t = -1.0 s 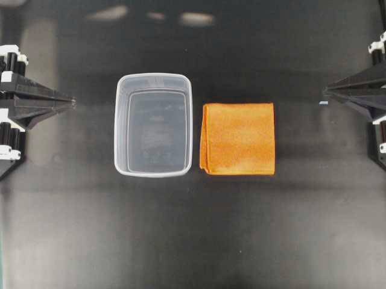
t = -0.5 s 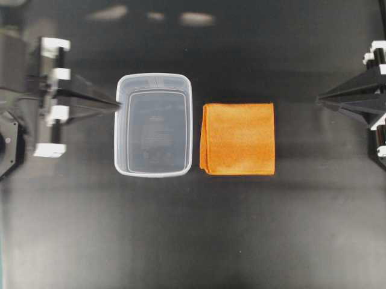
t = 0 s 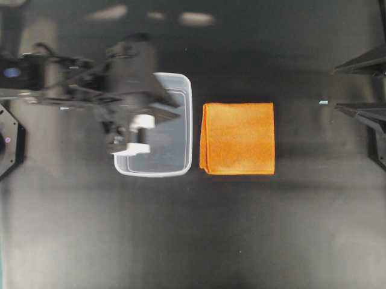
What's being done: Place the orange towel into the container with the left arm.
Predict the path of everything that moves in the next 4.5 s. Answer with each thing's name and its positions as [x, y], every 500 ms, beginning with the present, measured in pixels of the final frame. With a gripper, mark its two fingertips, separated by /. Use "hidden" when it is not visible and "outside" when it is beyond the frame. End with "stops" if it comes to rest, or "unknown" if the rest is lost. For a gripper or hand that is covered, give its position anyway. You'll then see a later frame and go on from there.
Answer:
orange towel: [238, 139] [238, 139] [238, 140] [239, 141] [214, 132] [182, 122] [162, 123] [159, 124] [156, 130] [156, 130]
robot's left gripper: [179, 100]/[179, 118] [231, 100]/[233, 141] [239, 117]/[240, 153] [241, 140]/[241, 148] [246, 120]/[246, 127] [168, 109]/[168, 116] [156, 111]/[156, 117] [154, 99]/[158, 130] [137, 97]/[136, 145] [100, 87]/[96, 138]
robot's right gripper: [339, 111]/[336, 66] [342, 113]/[339, 67] [344, 113]/[341, 67] [345, 113]/[342, 67] [348, 112]/[345, 65] [349, 111]/[346, 65] [350, 111]/[346, 65] [352, 111]/[348, 64] [362, 108]/[358, 60] [363, 107]/[358, 59]

